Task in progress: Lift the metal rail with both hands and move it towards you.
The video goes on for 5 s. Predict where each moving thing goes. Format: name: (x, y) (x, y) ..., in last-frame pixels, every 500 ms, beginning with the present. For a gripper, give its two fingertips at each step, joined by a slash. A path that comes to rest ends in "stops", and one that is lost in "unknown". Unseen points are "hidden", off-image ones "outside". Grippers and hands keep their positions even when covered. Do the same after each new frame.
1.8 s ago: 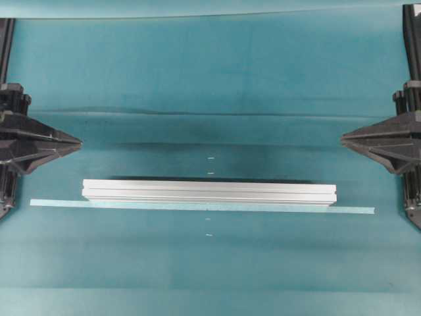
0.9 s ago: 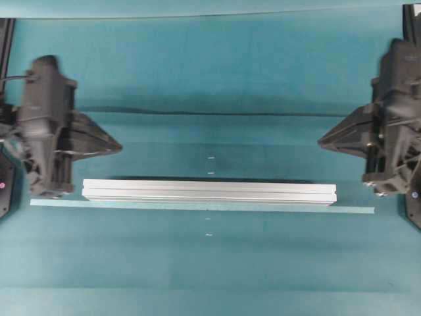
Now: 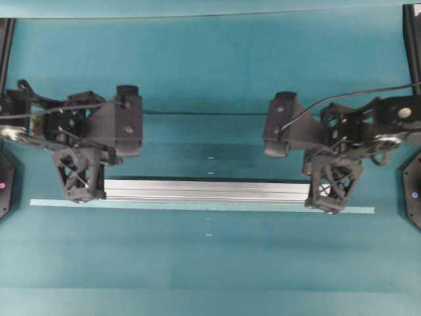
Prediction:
silver metal rail: (209, 192) (209, 192) (209, 192) (209, 192) (209, 192) (209, 192) (209, 192) (209, 192) (209, 192) (211, 179) (213, 167)
robot's left gripper: (134, 164)/(134, 164) (137, 174)/(137, 174) (139, 161)/(138, 200) (143, 168)/(139, 212) (145, 170)/(143, 212) (145, 173)/(143, 214) (148, 174)/(146, 213) (150, 190)/(149, 204) (150, 190)/(149, 204) (149, 183)/(148, 198) (142, 163)/(141, 180)
robot's right gripper: (301, 177)/(301, 177) (288, 184)/(288, 183) (283, 204)/(287, 169) (288, 217)/(289, 174) (285, 219)/(284, 177) (284, 220)/(284, 180) (284, 218)/(284, 181) (282, 208)/(283, 192) (282, 208)/(283, 192) (286, 202)/(287, 185) (300, 187)/(302, 167)

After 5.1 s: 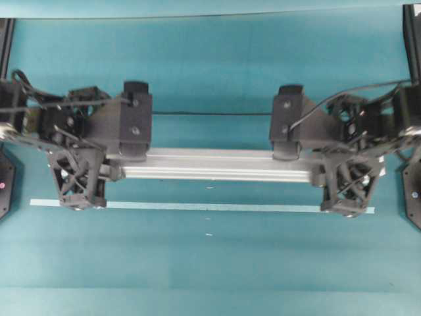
silver metal rail: (214, 165) (216, 153) (218, 141) (219, 136) (219, 136) (221, 151) (218, 169) (215, 177) (212, 185) (210, 189) (210, 190)
robot's left gripper: (142, 159)/(142, 177) (134, 143)/(133, 163) (129, 127)/(128, 149) (133, 122)/(131, 145) (133, 122)/(132, 145) (135, 134)/(134, 155) (143, 161)/(144, 179) (143, 172)/(144, 187) (149, 180)/(149, 194) (147, 182)/(148, 196) (151, 183)/(151, 197)
robot's right gripper: (304, 185)/(306, 164) (322, 179)/(325, 156) (323, 174)/(327, 148) (326, 170)/(329, 142) (325, 171)/(329, 144) (324, 181)/(328, 155) (301, 190)/(304, 170) (287, 197)/(289, 179) (280, 202)/(282, 185) (275, 204)/(278, 188) (275, 205)/(278, 189)

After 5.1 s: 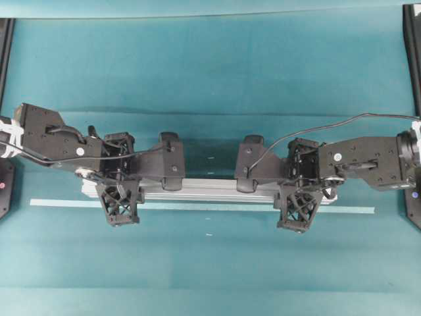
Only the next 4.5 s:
robot's left gripper: (151, 183)/(151, 197) (151, 184)/(152, 198) (152, 185)/(153, 199) (154, 186)/(155, 199) (155, 172)/(161, 212) (154, 175)/(160, 214) (153, 168)/(156, 210) (153, 149)/(153, 197) (137, 133)/(134, 186) unknown
robot's right gripper: (275, 205)/(278, 189) (274, 205)/(277, 189) (274, 205)/(276, 189) (273, 205)/(276, 189) (266, 215)/(274, 178) (263, 221)/(274, 185) (257, 211)/(268, 173) (253, 183)/(262, 138) (272, 173)/(278, 124) unknown

